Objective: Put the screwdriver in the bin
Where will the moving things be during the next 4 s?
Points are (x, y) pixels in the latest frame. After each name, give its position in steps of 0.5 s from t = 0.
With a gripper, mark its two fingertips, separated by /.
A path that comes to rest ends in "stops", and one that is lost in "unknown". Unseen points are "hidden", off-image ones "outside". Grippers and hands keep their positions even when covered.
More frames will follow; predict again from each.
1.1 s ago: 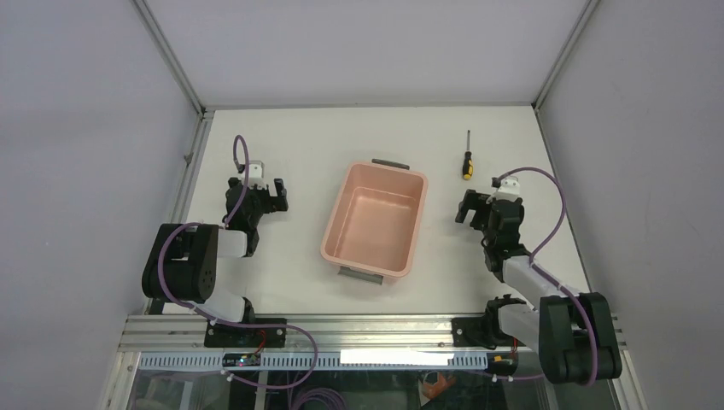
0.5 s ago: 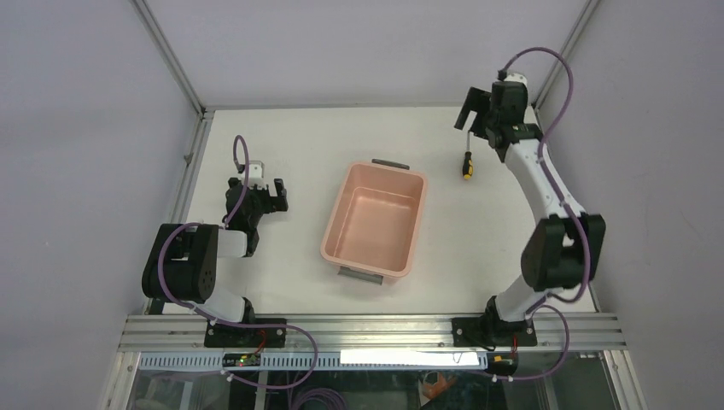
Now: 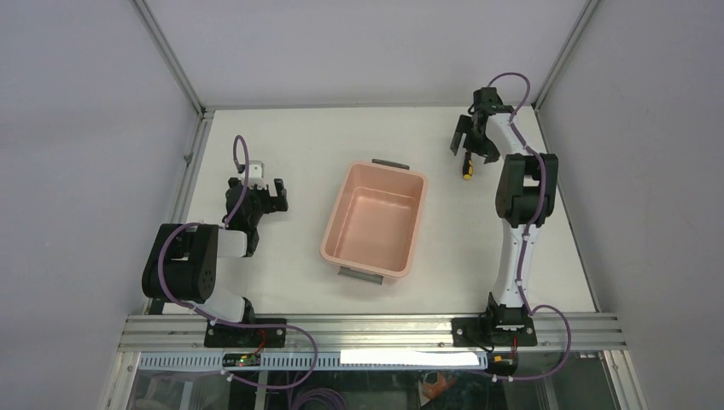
screwdriver with black and yellow handle: (467, 157) (470, 153) (472, 135) (406, 145) (376, 210) (376, 230) (375, 238) (369, 238) (369, 238)
robot's right gripper: (457, 154)/(483, 161) (470, 166)/(471, 166) (484, 137)/(488, 138) (399, 153)/(405, 153) (376, 222)/(382, 221) (373, 242)/(378, 241) (373, 247)/(382, 246) (362, 194)/(394, 189) (477, 155)/(514, 164)

